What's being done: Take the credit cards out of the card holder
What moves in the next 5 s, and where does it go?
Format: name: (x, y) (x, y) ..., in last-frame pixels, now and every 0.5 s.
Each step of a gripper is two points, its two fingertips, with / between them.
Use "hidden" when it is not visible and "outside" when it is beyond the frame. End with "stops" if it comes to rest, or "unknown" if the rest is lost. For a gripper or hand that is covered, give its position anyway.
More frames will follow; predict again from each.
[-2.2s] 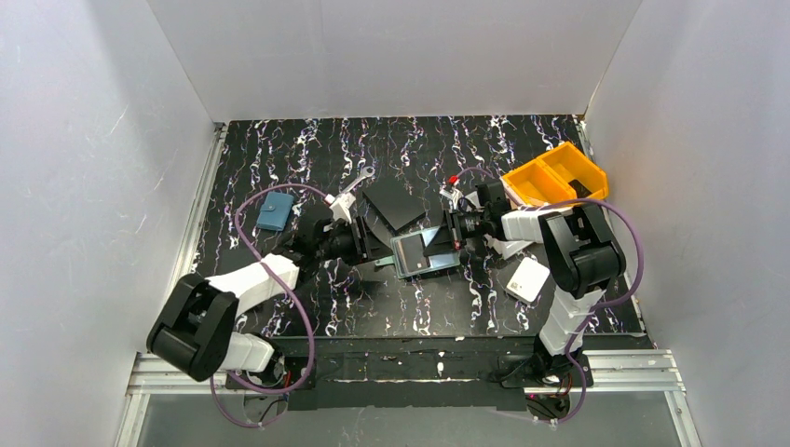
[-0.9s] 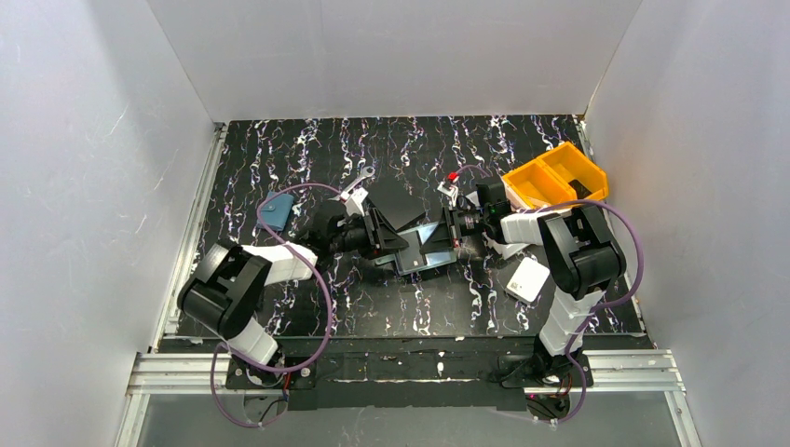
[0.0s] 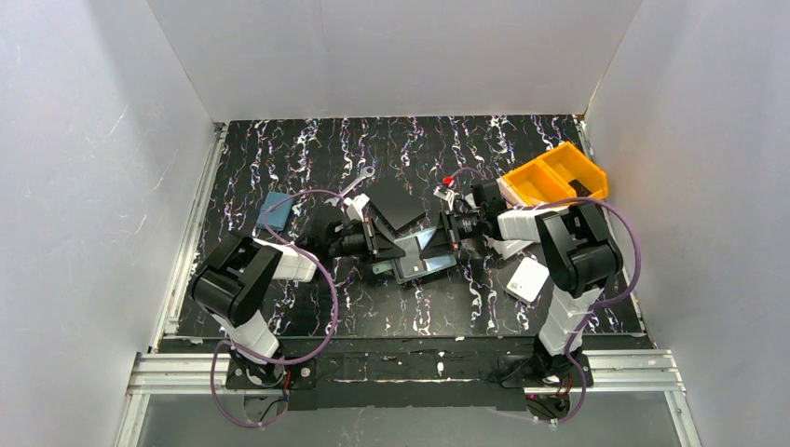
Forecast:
black credit card: (410, 257) (410, 259) (415, 257) (421, 254) (424, 249) (424, 244) (421, 237) (420, 235) (419, 233) (419, 243) (420, 278)
robot's left gripper: (403, 252)/(404, 252) (402, 256)/(403, 255) (394, 257)/(395, 257) (393, 260)/(394, 259) (390, 261)/(393, 258) (376, 249)/(383, 245) (385, 252)/(399, 249) (408, 244)/(417, 242) (417, 246)/(417, 246) (407, 267)/(407, 267) (412, 300)/(413, 301)
robot's right gripper: (421, 255)/(421, 255) (421, 257)/(421, 257) (426, 257)/(426, 257) (432, 254)/(432, 254) (434, 247)/(434, 247) (434, 242)/(434, 242) (430, 238)/(430, 238) (428, 233)/(428, 233) (430, 234)/(430, 234) (444, 244)/(446, 219) (447, 284)/(434, 247)

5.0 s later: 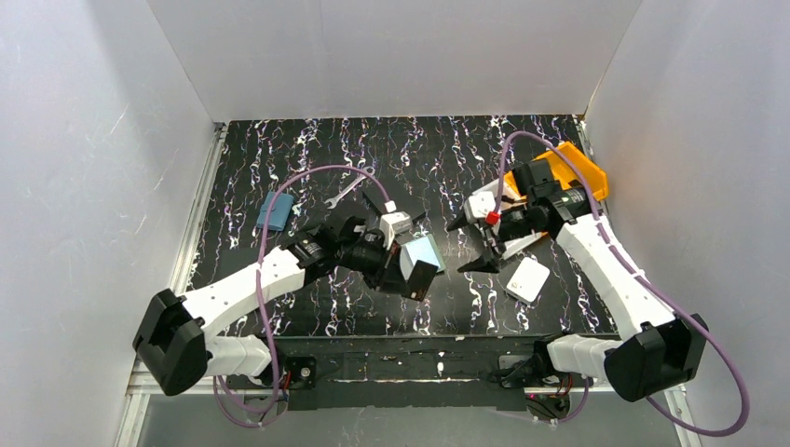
black credit card: (420, 280) (427, 286) (436, 276) (438, 261) (433, 256) (428, 251) (428, 253) (428, 255) (429, 257) (429, 259) (439, 250)
robot's left gripper: (409, 291)/(409, 292) (417, 300)/(418, 300) (404, 277)/(422, 296) (395, 266)/(414, 285) (423, 256)/(430, 264) (420, 251)/(420, 251) (424, 249)/(424, 249) (425, 257)/(426, 258) stops
robot's right gripper: (455, 269)/(446, 231) (440, 289)/(433, 269) (443, 271)/(443, 271) (448, 245)/(448, 245) (441, 243)/(441, 243) (444, 246)/(443, 245) (454, 247)/(449, 215) (447, 262)/(439, 240) (437, 262)/(432, 247) (435, 257)/(433, 250) (435, 255)/(435, 255)

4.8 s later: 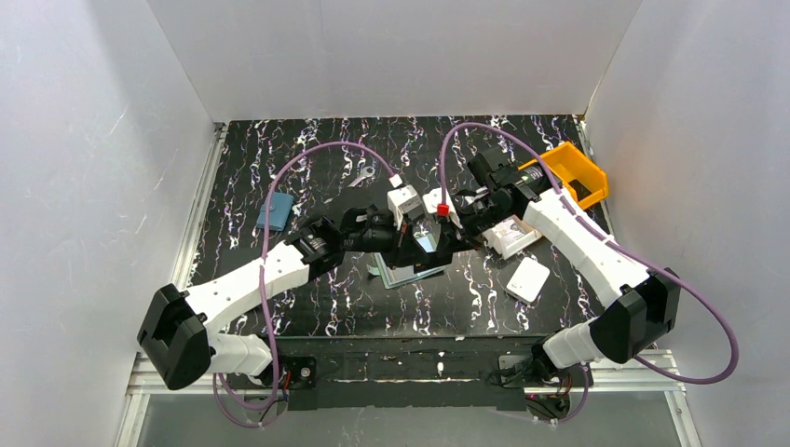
black credit card: (430, 261) (442, 247) hidden hidden (577, 186) (563, 197) (559, 189) (562, 182) (560, 196) (558, 200) (557, 202)
orange and white bin set: (537, 199) (537, 199) (537, 199) (537, 199) (536, 200) (520, 208) (511, 212) stops
robot's left gripper: (428, 256)/(429, 257) (379, 224)/(401, 244) (371, 252)/(392, 270) (366, 260)/(387, 275) (365, 260)/(386, 276) (364, 263)/(384, 278) stops
robot's right gripper: (435, 255)/(435, 255) (492, 213)/(492, 213) (580, 162)/(580, 162) (581, 167)/(581, 167) (566, 183)/(566, 183) (543, 203)/(543, 203) (567, 177)/(567, 177) (567, 185)/(567, 185) (561, 198)/(561, 198) (559, 200)/(559, 200) (558, 198)/(557, 193)

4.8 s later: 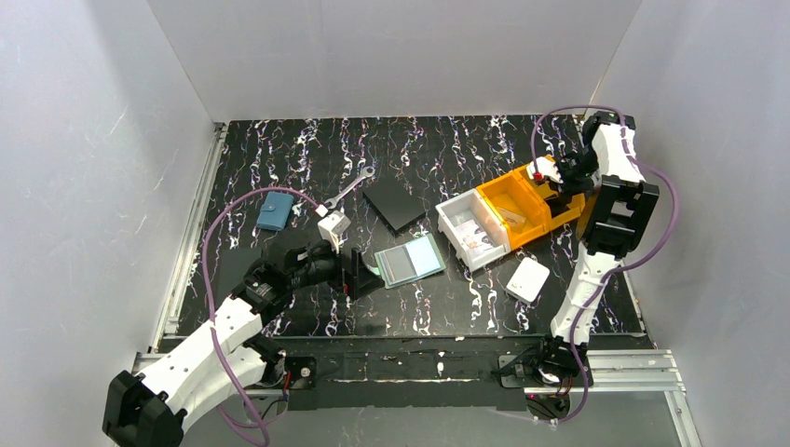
robot's left gripper: (363, 267)/(384, 281) (363, 268)/(384, 281) (365, 265)/(387, 275) (370, 281)/(392, 273) (372, 283)/(394, 275) (373, 281)/(396, 272) (379, 276)/(398, 265) (378, 272)/(396, 262) (377, 271)/(395, 259) (385, 267)/(399, 257) (391, 267)/(403, 260)
robot's right gripper: (559, 200)/(559, 200) (558, 198)/(557, 192) (561, 173)/(563, 158) (480, 255)/(481, 233) (446, 283)/(445, 257) (447, 287)/(447, 255) (436, 283)/(436, 258) (423, 277)/(425, 258) (424, 274)/(427, 256) (420, 263)/(420, 263) (420, 259)/(420, 259)

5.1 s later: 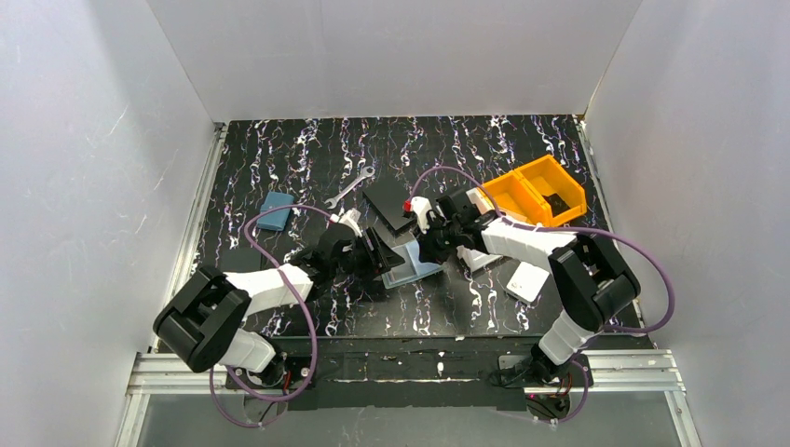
robot's left gripper: (391, 267)/(403, 260) (390, 268)/(402, 261) (392, 270)/(403, 263) (393, 269)/(403, 263) (396, 265)/(404, 260) (404, 258)/(409, 255) (411, 256)/(416, 253) (416, 255)/(423, 251) (417, 253)/(424, 249) (418, 252)/(424, 248) (413, 257)/(420, 253)

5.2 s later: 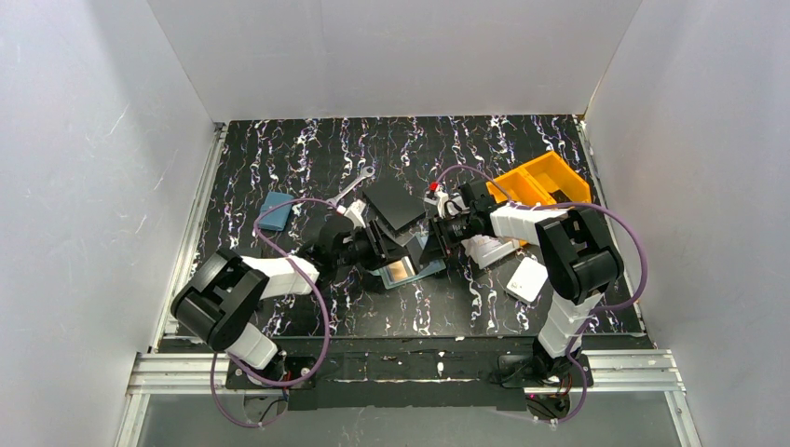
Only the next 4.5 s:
black credit card: (417, 254) (415, 253) (411, 249) (408, 246) (406, 246) (402, 246) (399, 253) (396, 258) (391, 261) (386, 264)
robot's left gripper: (401, 256)/(407, 251) (401, 254)/(407, 249) (400, 253)/(407, 247) (396, 250)/(403, 246) (402, 248)/(406, 245) (405, 244)/(405, 243) (402, 250)/(402, 250) (396, 258)/(396, 258) (382, 266)/(382, 266) (378, 263)/(378, 262)
robot's right gripper: (419, 260)/(421, 259) (422, 257)/(422, 257) (417, 255)/(417, 255) (416, 252)/(416, 252) (415, 251)/(415, 251) (417, 249)/(417, 249) (416, 255)/(416, 255) (418, 260)/(418, 260) (423, 263)/(424, 263) (431, 251)/(437, 241)

